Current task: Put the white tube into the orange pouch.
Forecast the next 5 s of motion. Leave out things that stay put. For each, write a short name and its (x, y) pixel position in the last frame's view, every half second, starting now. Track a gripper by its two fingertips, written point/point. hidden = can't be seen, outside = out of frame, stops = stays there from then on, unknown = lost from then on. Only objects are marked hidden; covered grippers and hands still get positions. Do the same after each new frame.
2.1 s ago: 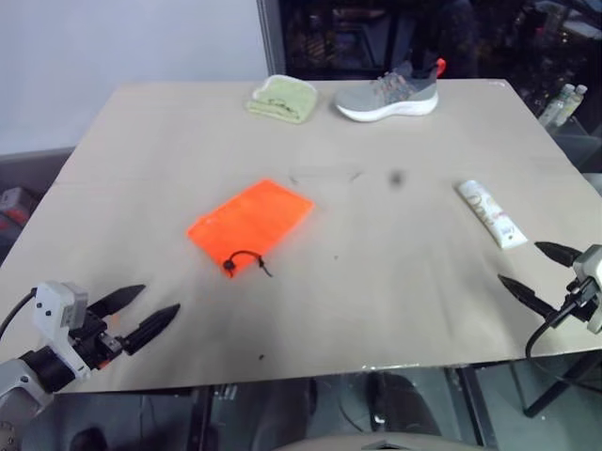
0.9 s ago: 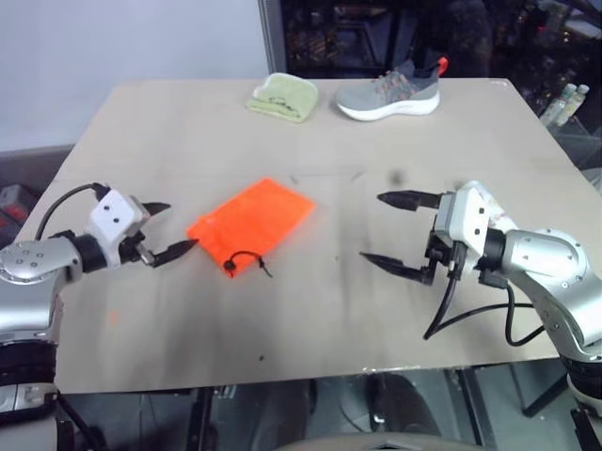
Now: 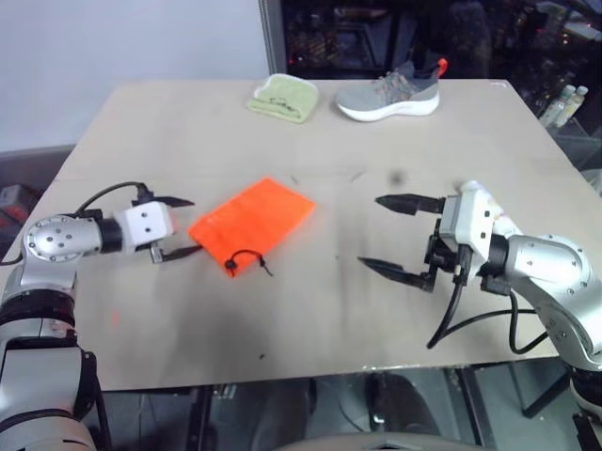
orange drawstring pouch: (250, 225) (251, 225) (276, 216) (292, 214) (293, 214) (293, 208) (289, 206) (288, 210) (290, 207) (283, 216) (280, 219)
white tube: (492, 214) (492, 214) (492, 214) (491, 214) (478, 214) (430, 224) (367, 243) (329, 237) (340, 235) (319, 239) (304, 231)
left gripper: (195, 203)/(204, 246) (212, 217)/(207, 225) (257, 195)/(257, 203) (302, 192)/(303, 196) (308, 193)/(309, 197) (305, 183)/(306, 187) (299, 181)/(300, 186) (305, 198)/(306, 202) (303, 219)/(304, 222) (313, 217)/(314, 221) (304, 212)/(304, 215)
right gripper: (374, 199)/(357, 257) (373, 204)/(356, 262) (396, 202)/(376, 249) (462, 203)/(440, 220) (479, 203)/(459, 220) (431, 214)/(417, 226) (370, 236)/(360, 248) (331, 230)/(323, 241) (340, 221)/(331, 232) (317, 230)/(309, 242) (321, 210)/(311, 227)

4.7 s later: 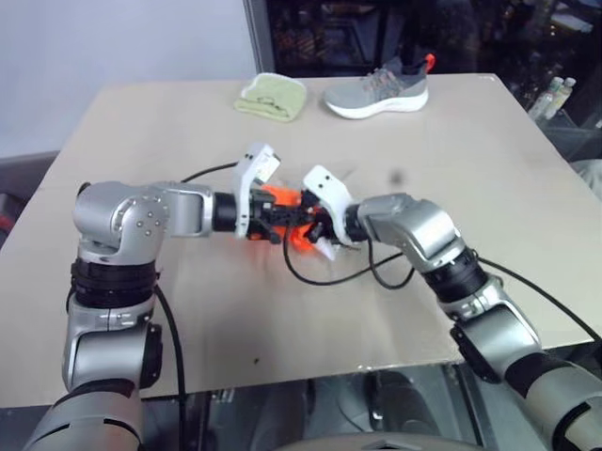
orange drawstring pouch: (281, 216) (278, 221) (277, 219) (277, 215) (277, 211) (290, 207) (291, 206) (293, 205) (295, 209) (297, 214) (294, 214)
white tube: (305, 230) (304, 232) (300, 227) (295, 224) (291, 221) (298, 213) (297, 212) (300, 213) (304, 215) (306, 219) (303, 221)
left gripper: (313, 214)/(313, 218) (298, 210)/(298, 213) (294, 196)/(294, 199) (302, 193)/(302, 196) (310, 190)/(310, 193) (292, 158)/(292, 161) (290, 156)/(290, 159) (291, 157)/(291, 160) (292, 160)/(292, 162) (293, 163)/(293, 166) (292, 167)/(292, 170)
right gripper: (308, 222)/(304, 236) (329, 202)/(315, 222) (345, 203)/(329, 221) (330, 209)/(317, 226) (314, 214)/(306, 231) (356, 180)/(338, 200) (337, 179)/(319, 197) (338, 186)/(324, 207) (341, 193)/(335, 205) (346, 190)/(344, 195) (341, 183)/(332, 200)

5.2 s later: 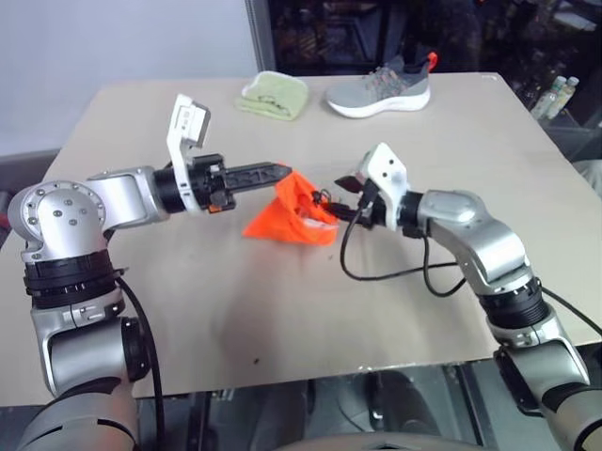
orange drawstring pouch: (292, 212) (293, 217) (296, 217) (299, 217) (301, 216) (315, 192) (321, 164) (330, 204) (327, 210) (320, 210) (319, 210)
white tube: (300, 221) (301, 225) (303, 221) (306, 222) (308, 221) (315, 205) hidden (326, 209) (320, 217) (314, 219) (315, 218)
left gripper: (292, 168)/(292, 171) (293, 170)/(293, 173) (297, 172)/(297, 175) (299, 174)/(299, 177) (300, 174)/(300, 177) (298, 157)/(298, 160) (298, 120)/(299, 124) (310, 201)/(312, 204) (312, 213)/(313, 216) (307, 221)/(308, 224) (310, 218)/(313, 223)
right gripper: (334, 181)/(320, 205) (352, 202)/(339, 221) (331, 210)/(319, 220) (336, 210)/(327, 216) (344, 205)/(338, 210) (363, 160)/(360, 163) (366, 148)/(363, 151) (361, 222)/(356, 231) (363, 220)/(353, 242) (348, 233)/(346, 237) (362, 224)/(359, 228)

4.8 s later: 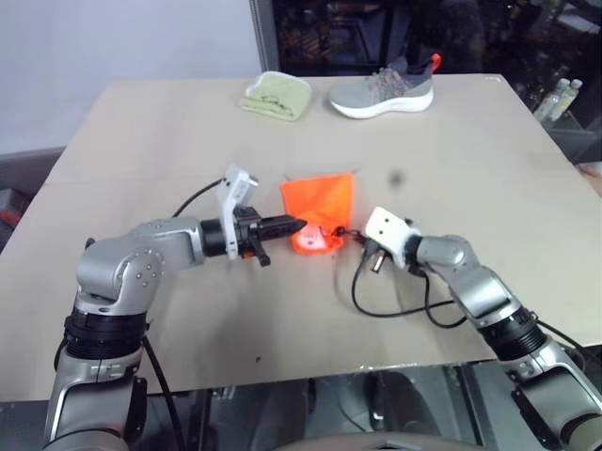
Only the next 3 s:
left gripper: (306, 221)/(307, 224) (317, 213)/(322, 222) (328, 205)/(337, 221) (363, 198)/(372, 214) (375, 205)/(383, 217) (358, 219)/(364, 226) (334, 231)/(340, 241)
right gripper: (357, 234)/(355, 238) (369, 209)/(366, 213) (380, 184)/(377, 189) (382, 177)/(380, 182) (385, 174)/(382, 179) (404, 171)/(401, 175) (434, 177)/(431, 180)

